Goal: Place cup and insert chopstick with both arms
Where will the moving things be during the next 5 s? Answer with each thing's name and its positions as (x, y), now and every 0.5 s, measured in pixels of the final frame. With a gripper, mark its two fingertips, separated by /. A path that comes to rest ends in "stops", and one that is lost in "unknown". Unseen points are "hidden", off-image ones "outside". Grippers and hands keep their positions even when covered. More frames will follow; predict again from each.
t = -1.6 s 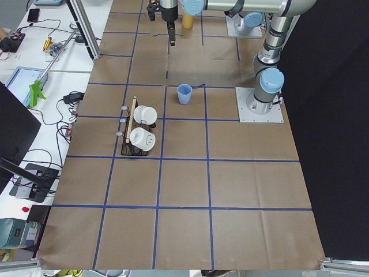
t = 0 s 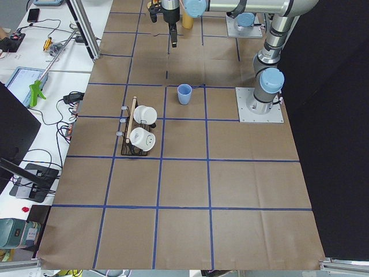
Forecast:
light blue cup: (184, 94) (184, 94) (184, 94) (184, 93) (182, 90) (179, 87) (173, 74) (168, 60) (169, 55) (169, 52) (168, 52)
pink chopstick: (185, 12) (185, 12) (185, 12) (186, 11) (186, 7) (187, 4) (187, 2) hidden hidden hidden hidden
right gripper: (175, 47)/(174, 45) (180, 63)/(179, 60) (185, 78)/(184, 75) (188, 88)/(187, 85) (184, 85)/(183, 82) (181, 81)/(180, 78) (174, 68)/(173, 66) (168, 54)/(168, 52) (170, 49)/(169, 47) (170, 44)/(170, 42) (170, 41)/(170, 39)

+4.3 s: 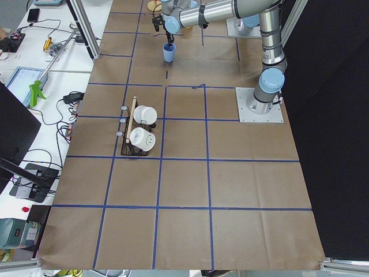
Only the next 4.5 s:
pink chopstick: hidden hidden hidden hidden (162, 29) (162, 32) (162, 37) (162, 42) stops

